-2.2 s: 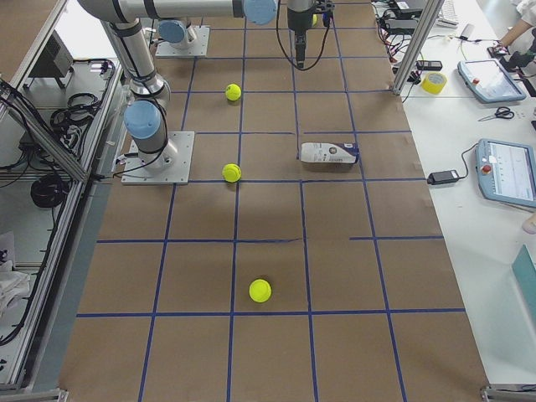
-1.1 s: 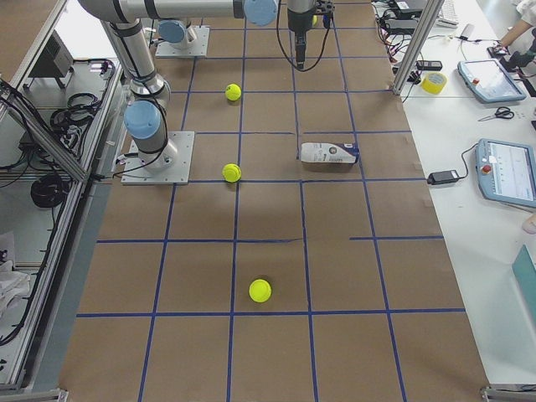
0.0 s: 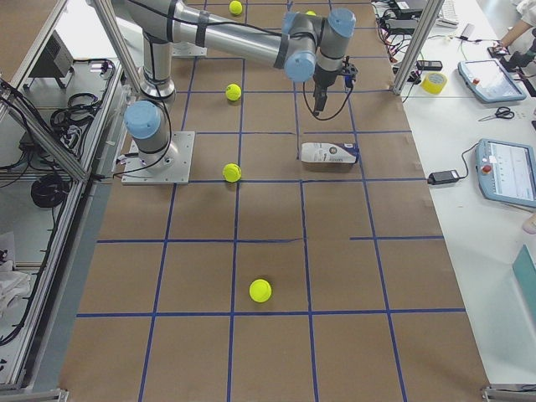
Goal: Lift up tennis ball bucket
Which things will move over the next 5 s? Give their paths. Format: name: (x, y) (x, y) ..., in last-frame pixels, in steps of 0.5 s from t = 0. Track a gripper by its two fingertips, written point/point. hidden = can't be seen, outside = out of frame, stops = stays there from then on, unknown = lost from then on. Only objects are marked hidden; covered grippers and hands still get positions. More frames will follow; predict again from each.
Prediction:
white tennis ball can: (329, 153) (330, 152) (330, 152) (330, 151) (329, 146) (325, 122) (320, 97) (315, 78) (311, 71) stops
robot's right gripper: (316, 99)/(315, 116) (326, 131)/(325, 148) (329, 142)/(329, 158) (327, 146)/(327, 161) (327, 148)/(327, 161) (328, 126)/(331, 138) (316, 91)/(325, 101) (310, 79)/(321, 84) (305, 68)/(318, 69) stops

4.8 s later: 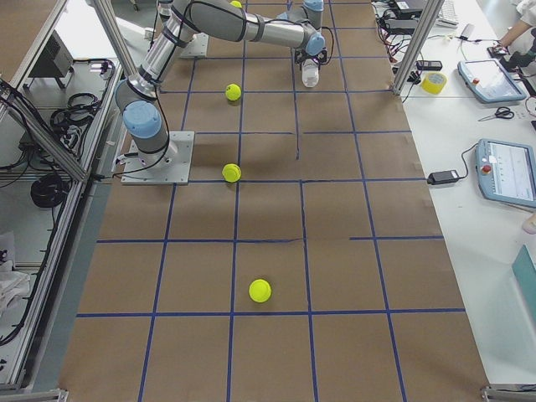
white tennis ball can: (310, 68) (310, 68) (310, 68) (310, 68) (310, 68) (310, 68) (310, 68) (310, 68) (313, 62) (317, 55) (322, 41)
robot's left gripper: outside outside outside outside/(305, 4) (309, 20)/(311, 24) (310, 37)/(312, 38) (310, 45)/(312, 46) (310, 50)/(313, 50) (313, 52)/(315, 52) (325, 37)/(326, 37) (333, 18)/(333, 18)
robot's right gripper: (302, 70)/(318, 70) (304, 62)/(323, 62) (322, 56)/(343, 60) (318, 61)/(336, 73) (309, 63)/(314, 80) (307, 57)/(309, 74) (306, 53)/(308, 70) (305, 52)/(307, 68) stops

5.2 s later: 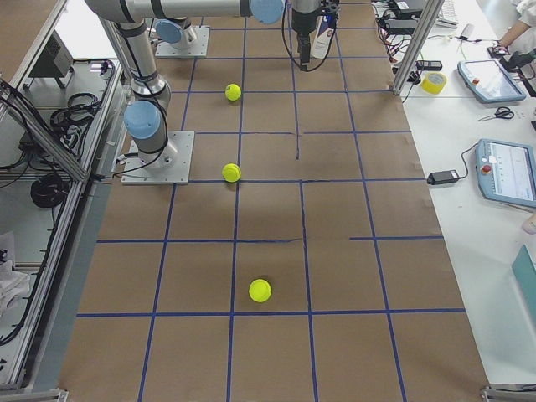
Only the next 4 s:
white tennis ball can: (324, 34) (326, 40) (328, 46) (326, 50) stops
robot's left gripper: (334, 16)/(334, 16) (337, 22)/(337, 22) (334, 35)/(334, 35) (331, 37)/(331, 38) (329, 30)/(328, 38) (321, 1)/(321, 12) outside outside outside

